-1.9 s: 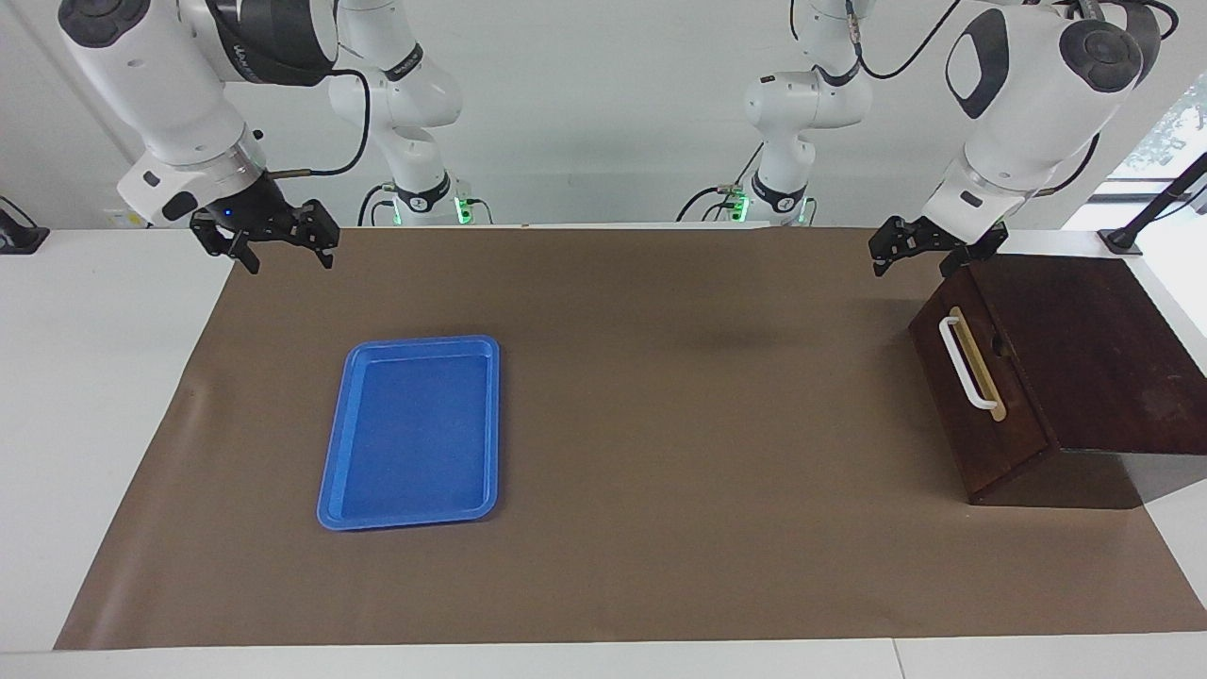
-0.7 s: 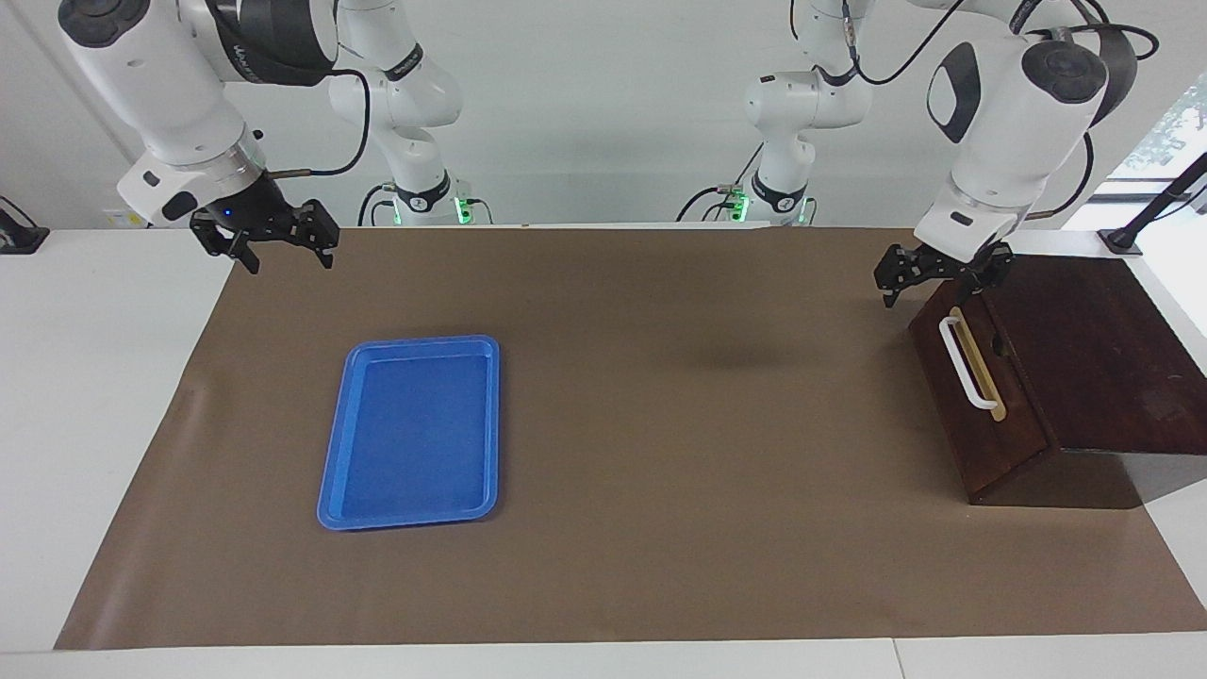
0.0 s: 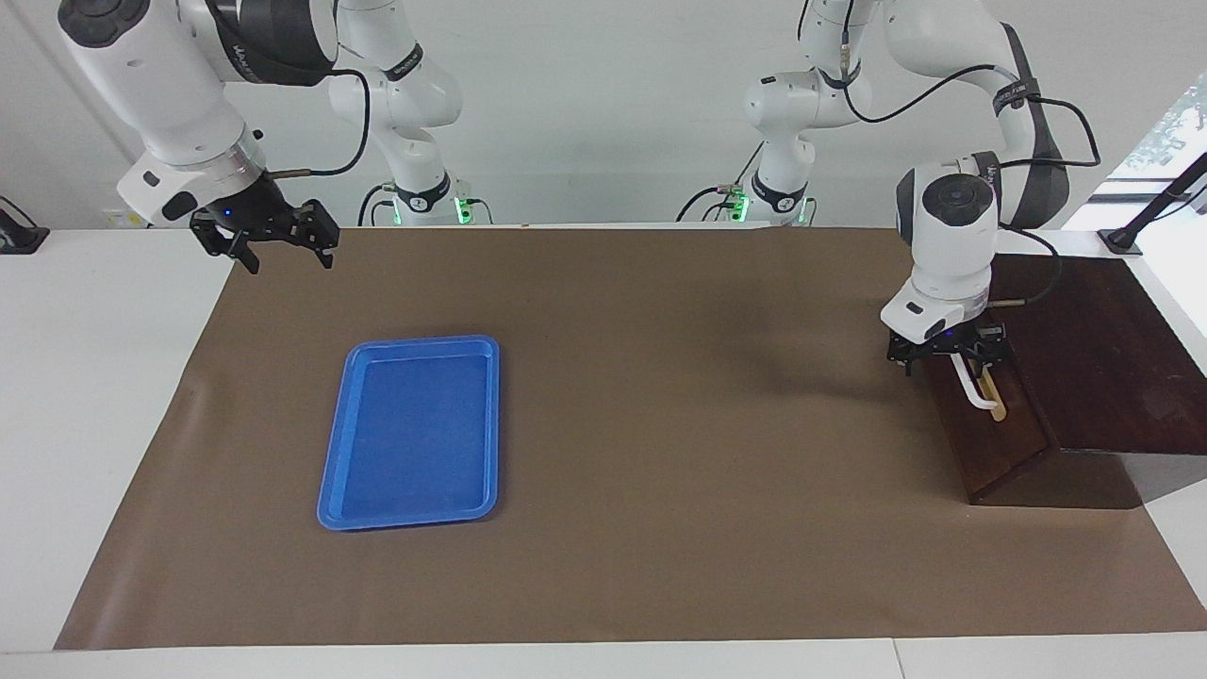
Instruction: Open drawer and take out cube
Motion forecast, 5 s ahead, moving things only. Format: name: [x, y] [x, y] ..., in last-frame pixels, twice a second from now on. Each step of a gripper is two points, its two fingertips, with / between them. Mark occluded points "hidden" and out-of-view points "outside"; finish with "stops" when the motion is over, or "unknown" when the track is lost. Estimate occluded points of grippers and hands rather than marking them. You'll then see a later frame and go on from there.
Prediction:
yellow cube: hidden hidden [956, 343] [922, 343] [922, 343] [922, 343] [922, 343] [922, 343] [924, 335] [869, 300] [761, 301]
wooden drawer with white handle: [1049, 370] [1026, 370] [987, 370] [954, 370] stops
robot's left gripper: [911, 372]/[975, 373] [900, 379]/[961, 379] [818, 384]/[876, 381] [810, 379]/[867, 374] [870, 348]/[926, 327] [951, 354]/[960, 308] [961, 360]/[940, 315] [944, 365]/[923, 325] [947, 352]/[930, 325] [896, 318]/[881, 289] [720, 305]/[709, 277]

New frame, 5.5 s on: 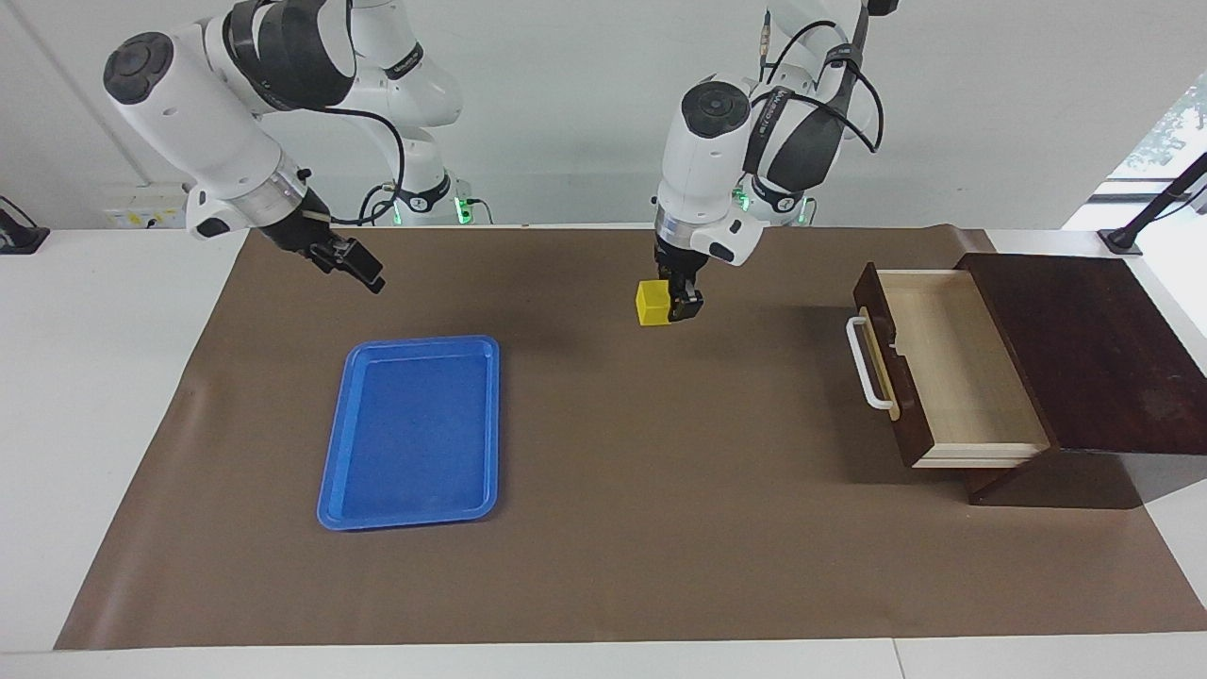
robot's right gripper: [328, 268]/[375, 286] [449, 287]/[471, 322] [556, 285]/[570, 328] [600, 266]/[615, 309] [614, 279]/[628, 322] [633, 283]/[644, 327] [642, 280]/[654, 322] [645, 279]/[657, 322] [646, 282]/[654, 326] [650, 297]/[654, 324] [651, 297]/[655, 323]

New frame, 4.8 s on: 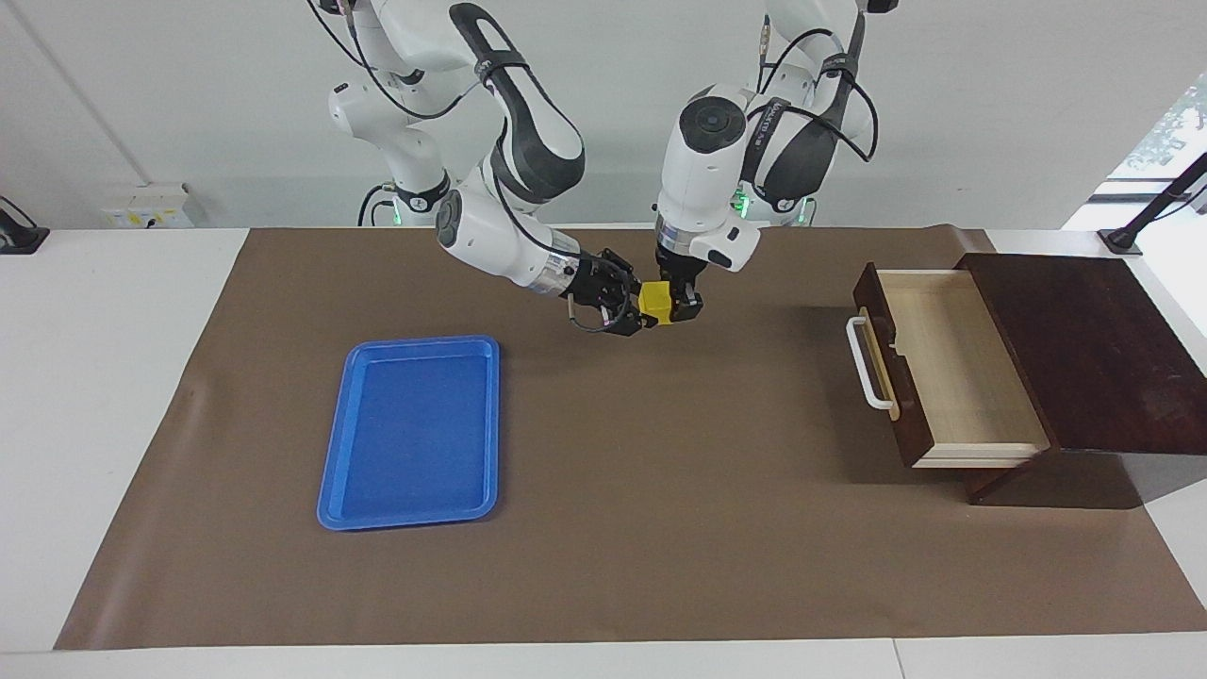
yellow cube: [656, 302] [657, 302] [657, 303] [630, 320] [547, 364] [483, 393] [465, 388] [459, 382] stops
wooden drawer with white handle: [954, 370] [954, 370] [954, 370] [965, 370] [1002, 370] [1032, 370] [1045, 370] stops
robot's left gripper: [676, 320]/[666, 294] [677, 320]/[667, 293] [706, 335]/[685, 290] [809, 377]/[779, 333] [934, 391]/[902, 346] [992, 383]/[964, 338] [995, 380]/[973, 335] [972, 345]/[964, 300] [903, 296]/[940, 264] [869, 264]/[926, 256] [858, 250]/[917, 247]
robot's right gripper: [650, 297]/[655, 324] [651, 297]/[655, 323] [654, 296]/[659, 322] [624, 316]/[625, 344] [516, 367]/[512, 397] [464, 391]/[461, 420] [458, 380]/[458, 407] [456, 374]/[457, 401] [450, 374]/[450, 401] [442, 365]/[441, 409] [413, 339]/[420, 380]

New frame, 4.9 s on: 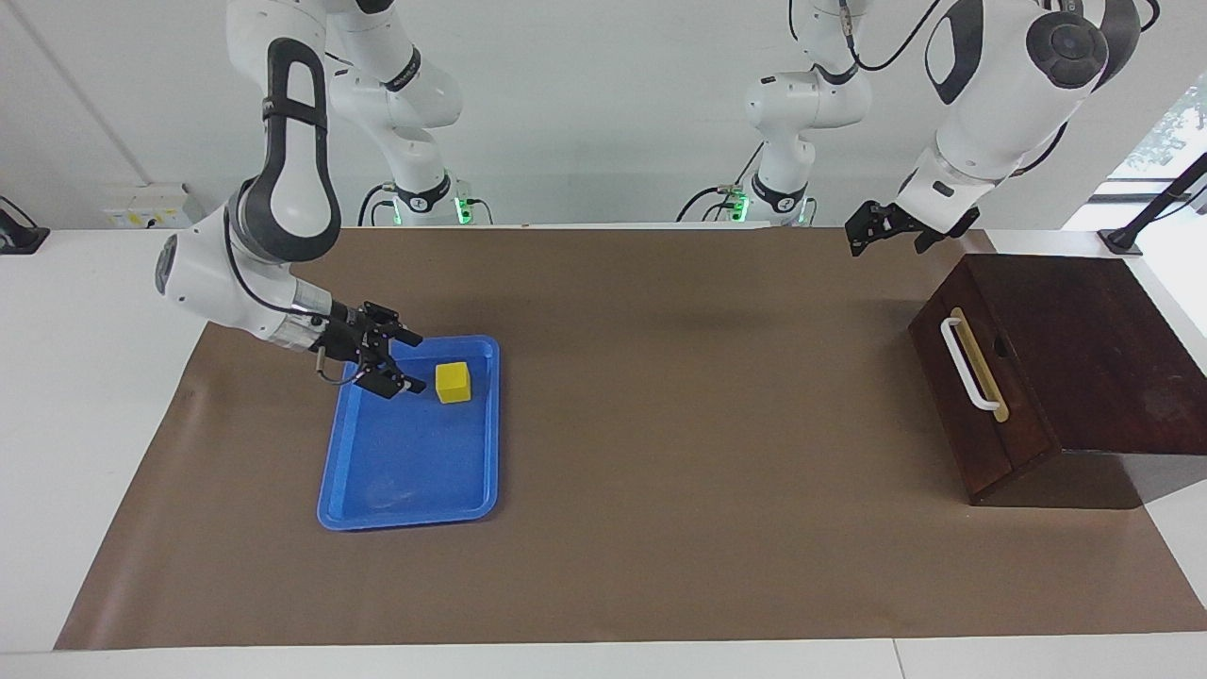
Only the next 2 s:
robot's right gripper: [422, 347]/[425, 390] [346, 324]/[381, 348] [272, 297]/[334, 300] [251, 256]/[321, 255] [253, 265]/[323, 263]

